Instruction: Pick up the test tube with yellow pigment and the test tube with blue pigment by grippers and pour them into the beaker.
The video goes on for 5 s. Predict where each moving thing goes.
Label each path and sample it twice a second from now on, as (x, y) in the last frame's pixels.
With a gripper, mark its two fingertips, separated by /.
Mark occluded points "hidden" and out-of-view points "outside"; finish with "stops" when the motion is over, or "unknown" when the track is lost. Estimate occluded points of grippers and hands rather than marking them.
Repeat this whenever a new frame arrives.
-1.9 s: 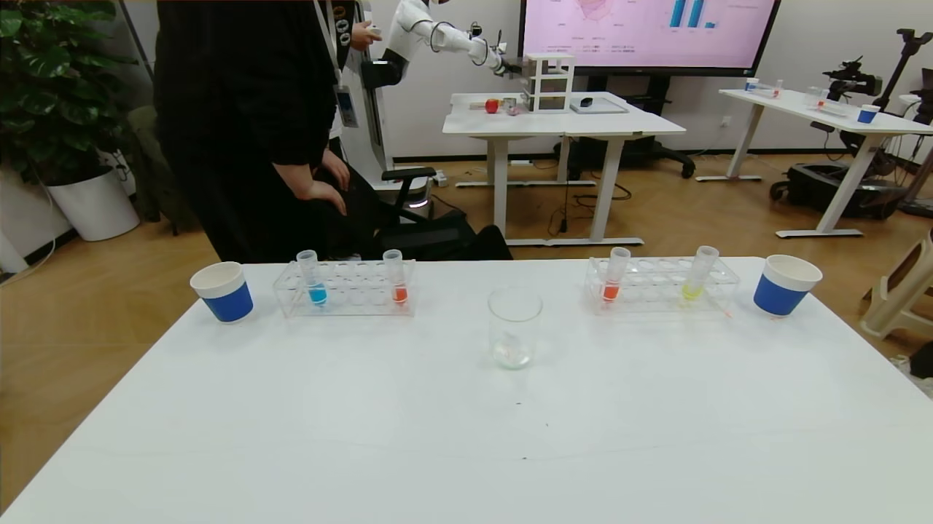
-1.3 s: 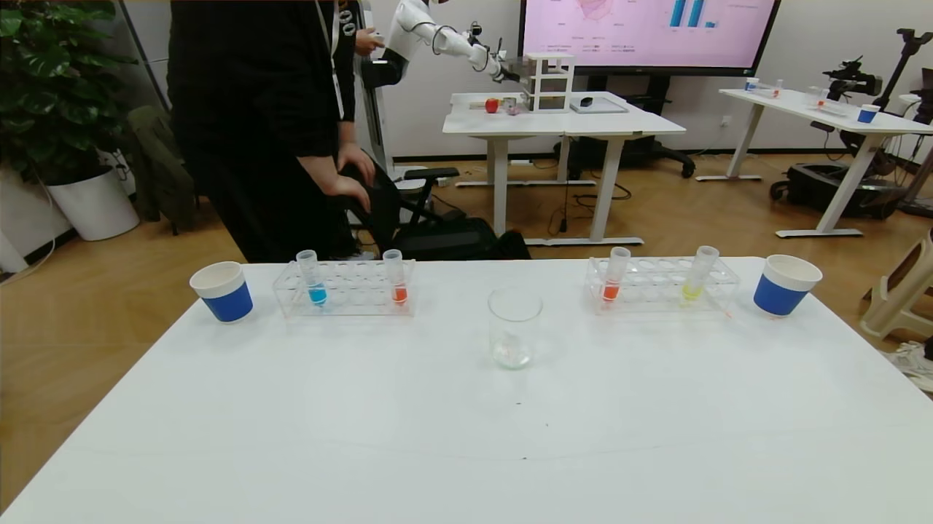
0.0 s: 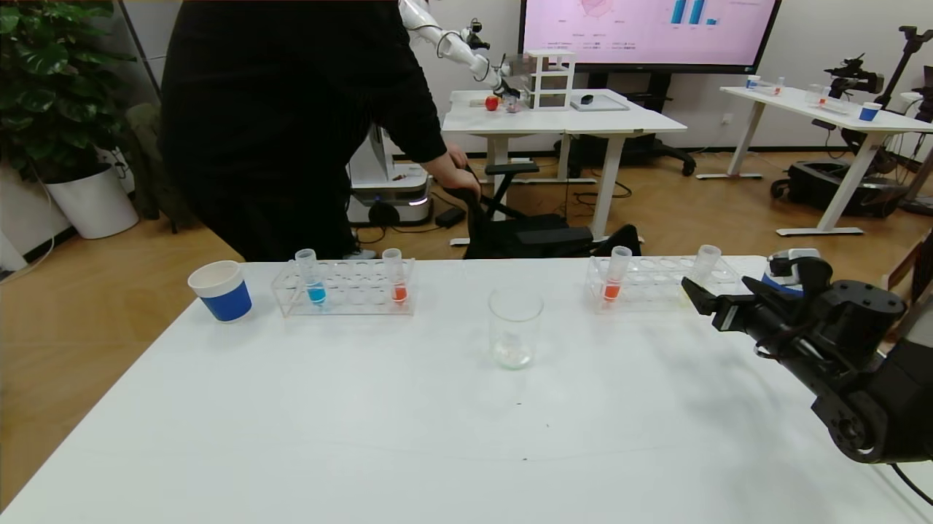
test tube with yellow pigment: (700, 275) (700, 275) (700, 275) (702, 270) (705, 258) (709, 247) (681, 220) (638, 193) (577, 196) (534, 231) (535, 230)
right gripper: (682, 278)/(744, 278) (667, 262)/(727, 259) (659, 256)/(720, 256) (662, 250)/(720, 253) (676, 238)/(722, 242) (690, 225)/(724, 231) (662, 199)/(695, 204) (617, 176)/(650, 177) (553, 188)/(583, 184) (508, 233)/(538, 227) (519, 242)/(536, 220)

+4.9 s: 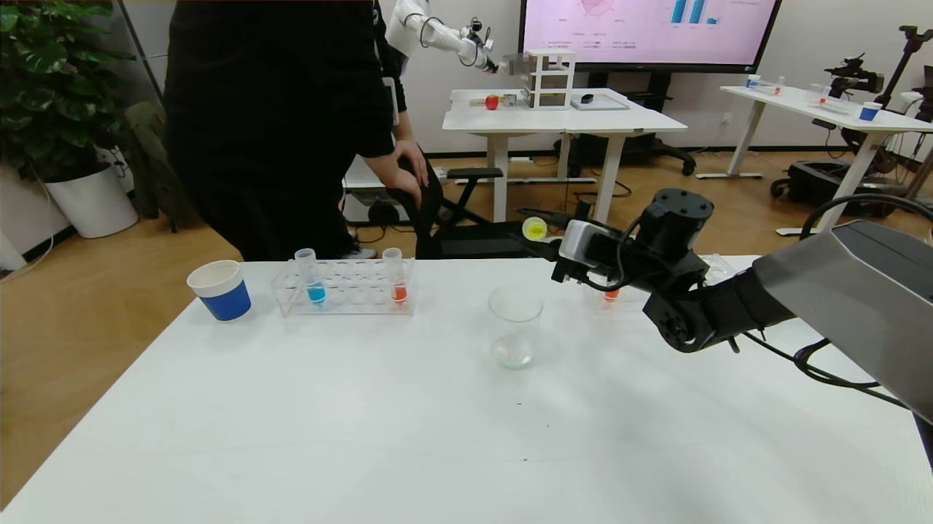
test tube with yellow pigment: (535, 230) (536, 233) (531, 230) (530, 230) (529, 231) (530, 236) (535, 236) (551, 207) (595, 177) (649, 204) (754, 207)
right gripper: (519, 242)/(538, 220) (516, 246)/(524, 218) (501, 242)/(508, 218) (501, 242)/(507, 218) (503, 243)/(508, 219) (505, 249)/(507, 230) (511, 250)/(511, 231) (529, 212)/(537, 191) (570, 166)/(597, 154) (626, 181)/(659, 182) (734, 185)/(766, 188)

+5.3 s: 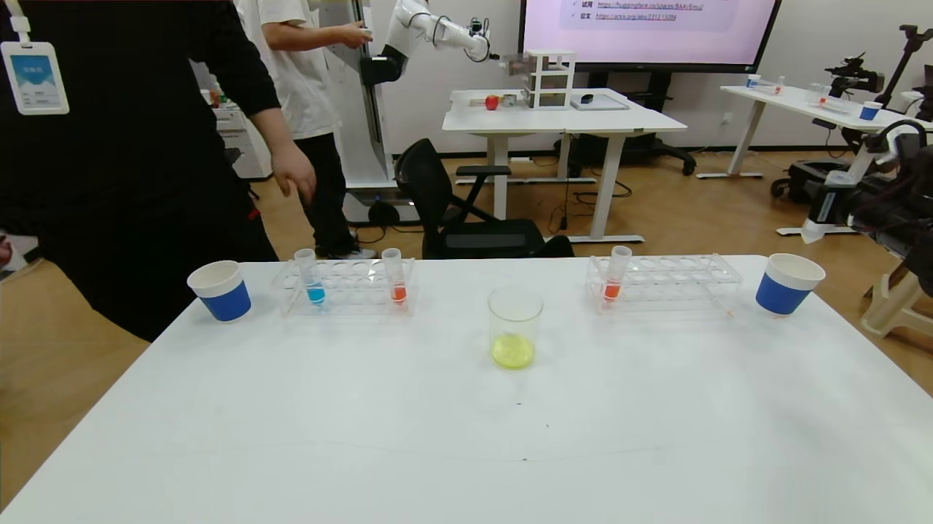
test tube with yellow pigment: (827, 208) (810, 234) (793, 260) (791, 267) stops
right gripper: (809, 186)/(840, 191) (793, 215)/(824, 219) (776, 235)/(808, 238) (734, 216)/(777, 217) (687, 191)/(743, 190) (662, 178)/(725, 176) outside outside outside outside outside

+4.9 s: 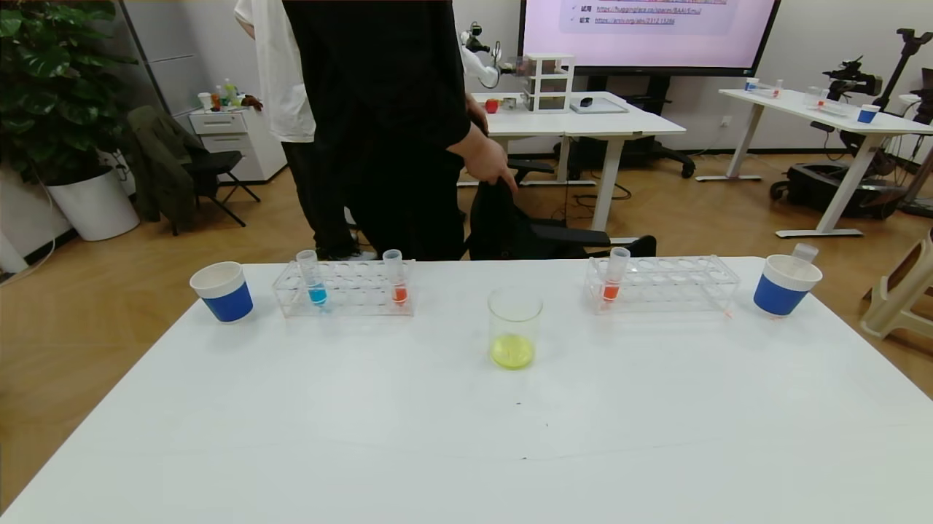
left gripper: outside outside outside (152, 223)/(245, 230) (221, 256)/(297, 260) (258, 276)/(323, 276) (269, 266)/(326, 260) (279, 264)/(325, 260) (288, 263)/(324, 259) (291, 255)/(322, 253) (289, 243)/(319, 243)

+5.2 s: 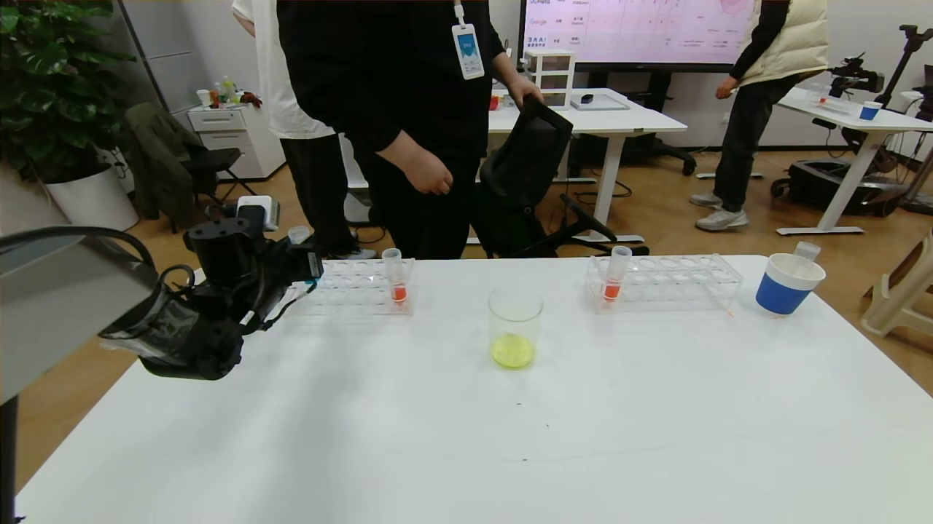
test tube with blue pigment: (306, 258) (324, 227) (387, 200) (449, 177) (474, 206) (499, 225) (507, 239) (504, 246) (498, 247) stops
left gripper: (289, 239)/(318, 239) (308, 208)/(335, 206) (374, 180)/(401, 181) (440, 156)/(465, 169) (473, 189)/(484, 211) (505, 209)/(506, 237) (517, 226)/(518, 253) (517, 236)/(518, 262) (513, 239)/(513, 263) stops

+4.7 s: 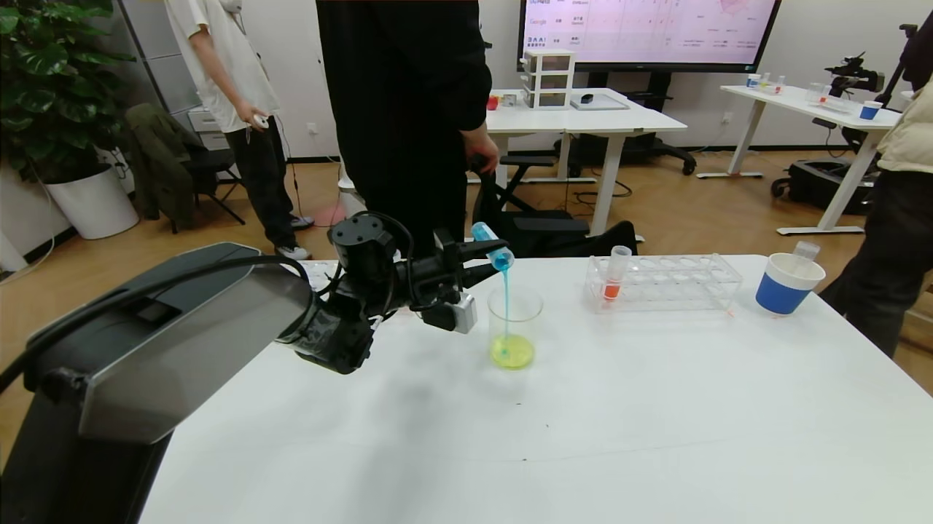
test tube with blue pigment: (493, 247) (492, 247) (490, 249) (491, 247) (488, 243) (469, 223) hidden hidden (267, 221) (212, 233) (193, 246)
left gripper: (507, 242)/(507, 265) (507, 245)/(506, 267) (507, 247)/(505, 269) (510, 249)/(504, 269) (507, 243)/(502, 265) (470, 210)/(479, 232) (418, 211)/(441, 216) (346, 206)/(371, 208) (274, 202)/(302, 200) (198, 212)/(226, 209) (176, 225)/(204, 222)

